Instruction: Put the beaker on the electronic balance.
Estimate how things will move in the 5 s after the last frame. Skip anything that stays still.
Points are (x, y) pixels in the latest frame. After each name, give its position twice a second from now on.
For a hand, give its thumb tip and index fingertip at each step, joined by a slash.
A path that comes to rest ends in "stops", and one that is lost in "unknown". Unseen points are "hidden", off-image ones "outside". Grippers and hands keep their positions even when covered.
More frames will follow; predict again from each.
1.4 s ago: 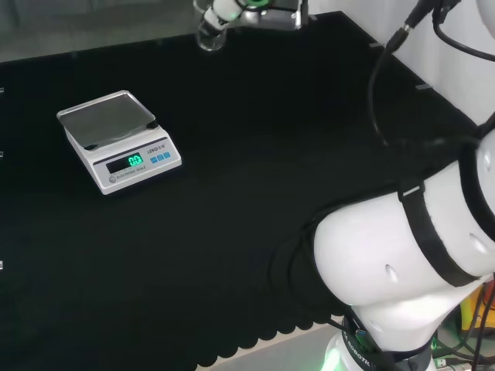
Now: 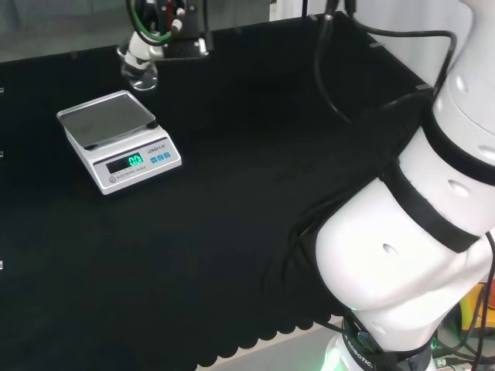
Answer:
clear glass beaker: (138, 66) (102, 67) (90, 66) (94, 77) (102, 92) (109, 106) (112, 111) stops
robot hand: (130, 73)/(148, 51) (96, 71)/(110, 50) (87, 70)/(97, 49) (92, 81)/(100, 59) (100, 95)/(106, 72) (107, 109)/(112, 85) (110, 113)/(115, 90) (111, 116)/(116, 93) (112, 118)/(117, 95) (88, 101)/(115, 77) (76, 56)/(105, 27)

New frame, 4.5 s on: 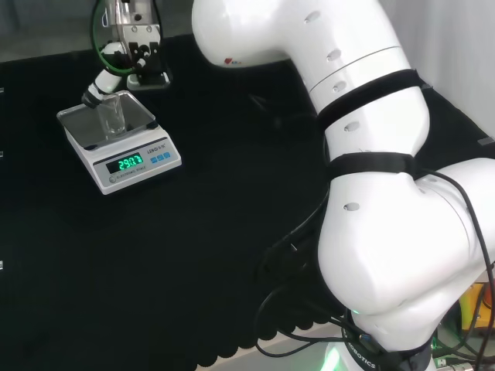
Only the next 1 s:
robot hand: (88, 101)/(115, 77) (76, 56)/(105, 27) (79, 36)/(98, 8)

